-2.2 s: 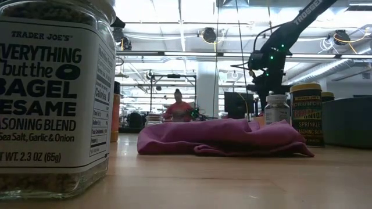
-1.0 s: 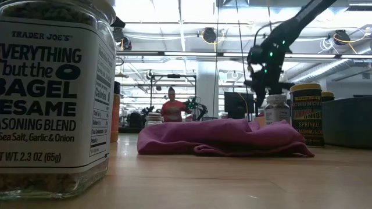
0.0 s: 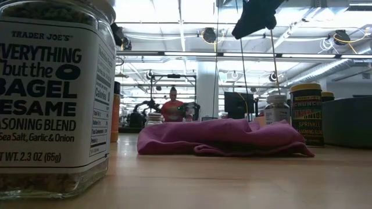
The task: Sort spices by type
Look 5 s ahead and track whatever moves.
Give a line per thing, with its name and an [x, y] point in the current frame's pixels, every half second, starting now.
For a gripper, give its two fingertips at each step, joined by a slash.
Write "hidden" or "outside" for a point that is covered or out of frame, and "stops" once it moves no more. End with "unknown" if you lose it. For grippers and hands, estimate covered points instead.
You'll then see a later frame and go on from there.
orange spice bottle with black cap: [110, 112] [110, 112] [110, 112] [110, 112] [110, 112] [111, 111] [113, 62] hidden hidden hidden hidden
robot's left gripper: [122, 45]/[118, 33] [108, 58]/[97, 45] [117, 77]/[108, 71] [118, 94]/[107, 90] [118, 99]/[108, 97] [115, 105]/[109, 105] [111, 63]/[116, 64] [86, 68]/[97, 69] [77, 84]/[90, 86] [73, 99]/[86, 101] [80, 109]/[92, 111]
robot's right gripper: [234, 35]/[237, 37] [234, 33]/[236, 35] [233, 50]/[235, 52] [233, 52]/[236, 54] [233, 52]/[236, 54] [233, 52]/[235, 53] [230, 49]/[233, 51] stops

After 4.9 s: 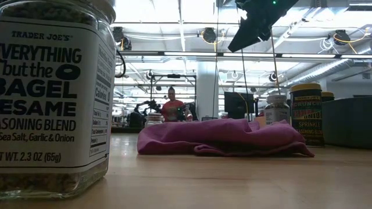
spice bottle with white cap and label: [277, 116] [277, 116] [277, 116] [277, 116] [277, 116] [277, 116] [277, 116] [277, 116] [276, 115] [245, 95] [205, 67]
robot's left gripper: [80, 108]/[92, 110] [80, 109]/[95, 112] [78, 92]/[92, 95] [106, 67]/[116, 65] [127, 54]/[127, 51] [134, 45]/[133, 43] [134, 45]/[134, 41] [134, 46]/[134, 42] [133, 46]/[134, 42] [138, 41]/[138, 36] [165, 43]/[166, 37]
robot's right gripper: [230, 48]/[232, 50] [231, 50]/[233, 51] [231, 50]/[233, 51] [223, 64]/[226, 65] [222, 63]/[226, 65] [256, 63]/[263, 66] [274, 71]/[284, 73] [269, 94]/[281, 93] [269, 105]/[279, 103] [259, 92]/[266, 92] [202, 45]/[210, 50]

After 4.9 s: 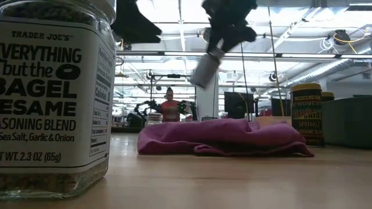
spice bottle with white cap and label: [207, 68] [199, 61] [191, 54] [184, 39] [178, 22] [173, 8] [174, 2] [175, 0] [178, 1] [191, 14] [203, 32]
robot's left gripper: [160, 41]/[161, 35] [173, 55]/[178, 55] [179, 64]/[183, 67] [181, 64]/[184, 65] [184, 45]/[186, 41] [175, 20]/[171, 13] [177, 6]/outside [178, 5]/outside [179, 6]/outside [178, 33]/[176, 23] [176, 12]/[174, 0]
robot's right gripper: [211, 53]/[219, 57] [194, 37]/[201, 43] [192, 35]/[199, 42] [191, 35]/[199, 42] [201, 6]/[209, 13] outside outside outside outside [191, 3]/[192, 7] [205, 39]/[206, 41]

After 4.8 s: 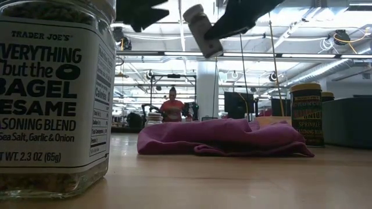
spice bottle with white cap and label: [203, 31] [202, 34] [202, 34] [196, 39] [167, 51] hidden hidden hidden hidden hidden hidden
robot's left gripper: [169, 13]/[168, 2] [186, 17]/[184, 7] [199, 21]/[199, 12] [198, 22]/[199, 17] [163, 42]/[168, 33] [107, 53]/[117, 42] [73, 27]/[74, 15] [59, 53]/[65, 51] [55, 77]/[69, 77] [56, 83]/[68, 83] [28, 73]/[35, 73]
robot's right gripper: [207, 35]/[207, 37] [205, 39]/[206, 41] [205, 39]/[205, 41] [205, 39]/[205, 41] [206, 27]/[209, 35] [203, 39]/[208, 45] [199, 30]/[202, 37] [198, 29]/[201, 39] [195, 33]/[198, 42] stops

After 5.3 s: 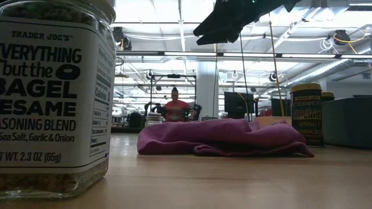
small clear glass spice jar: [154, 123] [154, 123] [154, 123] [154, 123] [154, 123] [154, 123] [154, 123] [154, 123] [154, 123] [157, 115] [172, 97]
robot's left gripper: [42, 72]/[43, 72] [46, 83]/[47, 83] [40, 79]/[40, 79] [103, 39]/[103, 39] [129, 44]/[129, 44] [139, 23]/[139, 23] [138, 27]/[138, 27] stops
robot's right gripper: [195, 33]/[198, 42] [195, 33]/[198, 42] [195, 34]/[199, 42] [199, 43]/[205, 52] [200, 50]/[208, 57] [179, 41]/[186, 49] [154, 89]/[166, 92] [145, 116]/[157, 115] [147, 117]/[155, 117] [150, 113]/[154, 113] [175, 74]/[179, 76]

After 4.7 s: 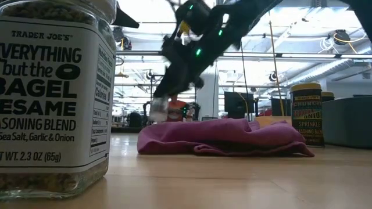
small clear glass spice jar: [159, 109] [181, 89] [179, 104] [171, 125] hidden hidden [174, 118] [231, 95] [265, 104] [284, 116] [284, 118]
robot's left gripper: [139, 27]/[139, 27] [138, 28]/[138, 28] [137, 30]/[137, 30] [137, 32]/[136, 32] [137, 32]/[136, 32] [137, 32]/[136, 32] [137, 32]/[136, 32] [137, 32]/[136, 32] [135, 34]/[135, 34] [138, 30]/[138, 30] [138, 29]/[138, 29]
robot's right gripper: [157, 96]/[161, 97] [183, 70]/[187, 73] [178, 105]/[182, 104] [167, 121]/[174, 118] [166, 121]/[175, 117] [168, 122]/[172, 120] [170, 111]/[173, 111] [224, 91]/[231, 90] [265, 94]/[273, 93] [283, 107]/[291, 106] [280, 113]/[288, 113]

